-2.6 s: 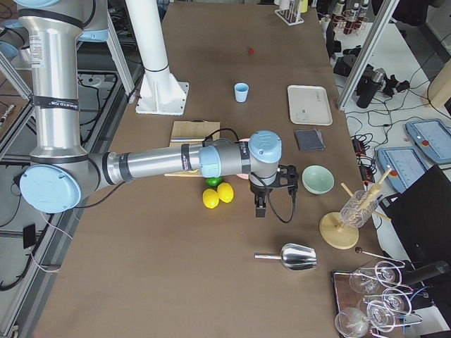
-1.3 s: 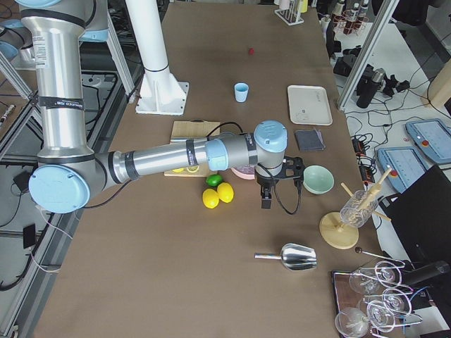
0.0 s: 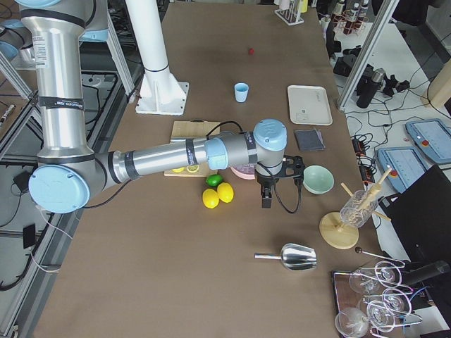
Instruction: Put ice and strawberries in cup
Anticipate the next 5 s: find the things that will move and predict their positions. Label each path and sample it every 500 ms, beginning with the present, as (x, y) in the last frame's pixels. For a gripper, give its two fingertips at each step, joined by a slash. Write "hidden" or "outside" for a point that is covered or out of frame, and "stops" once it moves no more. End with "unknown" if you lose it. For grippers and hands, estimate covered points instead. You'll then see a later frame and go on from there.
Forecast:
robot's left gripper: outside outside outside outside outside outside outside outside outside outside/(262, 1) (263, 3)/(263, 8)
robot's right gripper: (266, 181)/(266, 204) (266, 181)/(266, 204) (266, 181)/(266, 204) (266, 181)/(266, 204) (266, 180)/(267, 203) (265, 179)/(267, 202) (266, 178)/(269, 201) (267, 177)/(269, 199) (266, 164)/(268, 185) (263, 148)/(264, 167) (255, 136)/(255, 154)

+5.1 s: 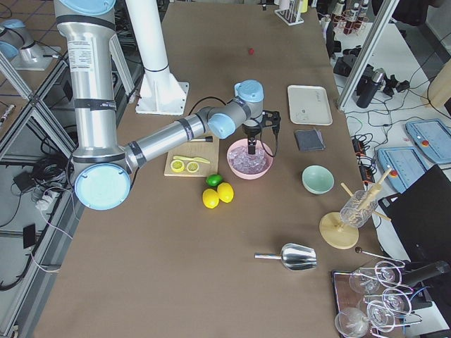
clear ice cube: (237, 165) (237, 165) (237, 165) (237, 165) (237, 165) (237, 164) (238, 162) (239, 159) (247, 138) (254, 116) (248, 94)
robot's right gripper: (253, 135)/(253, 153) (245, 140)/(245, 157) (242, 146)/(241, 162) (239, 150)/(238, 165) (238, 154)/(237, 165) (238, 155)/(237, 164) (238, 157)/(238, 162) (239, 155)/(239, 159) (243, 144)/(243, 148) (256, 110)/(256, 114) (252, 86)/(251, 90)

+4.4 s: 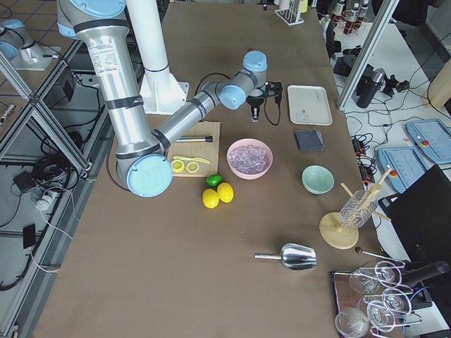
clear ice cube: (255, 120) (249, 98) (245, 82) hidden hidden hidden hidden hidden hidden hidden hidden
robot's right gripper: (254, 118)/(254, 121) (253, 89)/(253, 93) (245, 78)/(245, 81) (244, 81)/(243, 84) (243, 79)/(242, 86) (251, 73)/(250, 87) (261, 96)/(261, 110) (260, 126)/(263, 141) (258, 142)/(261, 156) (256, 143)/(258, 158) (248, 146)/(251, 161)

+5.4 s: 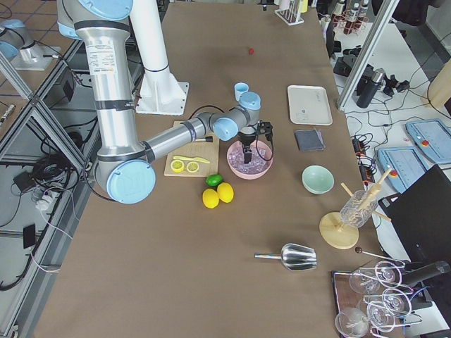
clear ice cube: (247, 163) (248, 161) (249, 159) (250, 157) (251, 138) (252, 118) (249, 101) (241, 87) hidden hidden hidden
robot's right gripper: (244, 147)/(246, 162) (244, 149)/(246, 162) (245, 152)/(246, 160) (248, 148)/(249, 156) (251, 137)/(252, 145) (254, 111)/(255, 120) (247, 87)/(247, 95) (241, 77)/(241, 85) (240, 78)/(241, 85) (241, 79)/(241, 86) (241, 74)/(241, 86)

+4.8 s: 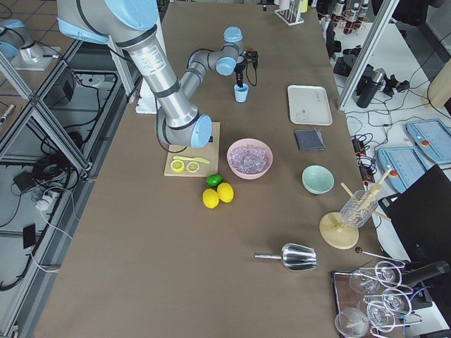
robot's left gripper: (264, 5)/(263, 9) (264, 4)/(264, 9) (261, 13)/(262, 18) (257, 25)/(257, 31) (252, 39)/(252, 45) (250, 44)/(251, 51) (250, 45)/(250, 52) (250, 48)/(250, 51) (251, 47)/(251, 50) (252, 54)/(253, 56) (240, 71)/(241, 73)
robot's right gripper: (241, 77)/(241, 86) (242, 69)/(242, 83) (252, 75)/(251, 90) (260, 85)/(260, 101) (262, 87)/(261, 103) (262, 88)/(262, 104) (263, 88)/(262, 104) (263, 88)/(262, 104) (265, 88)/(265, 104) (268, 94)/(268, 112) (271, 100)/(271, 117)

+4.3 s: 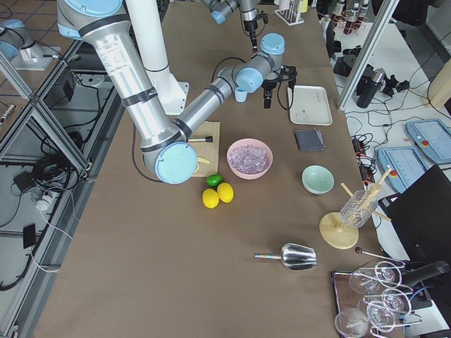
robot's left gripper: (253, 49)/(254, 51) (246, 64)/(247, 66) (237, 77)/(238, 80) (238, 84)/(239, 86) (240, 83)/(242, 88) (244, 69)/(246, 76) (263, 43)/(262, 52) (272, 22)/(271, 32) (264, 0)/(262, 10) outside outside
robot's right gripper: (267, 90)/(266, 107) (270, 98)/(270, 115) (271, 100)/(271, 118) (271, 101)/(271, 118) (271, 101)/(271, 118) (271, 101)/(271, 119) (270, 121)/(271, 139) (265, 151)/(268, 170) (264, 192)/(267, 214) (264, 212)/(265, 237) (264, 214)/(263, 239)

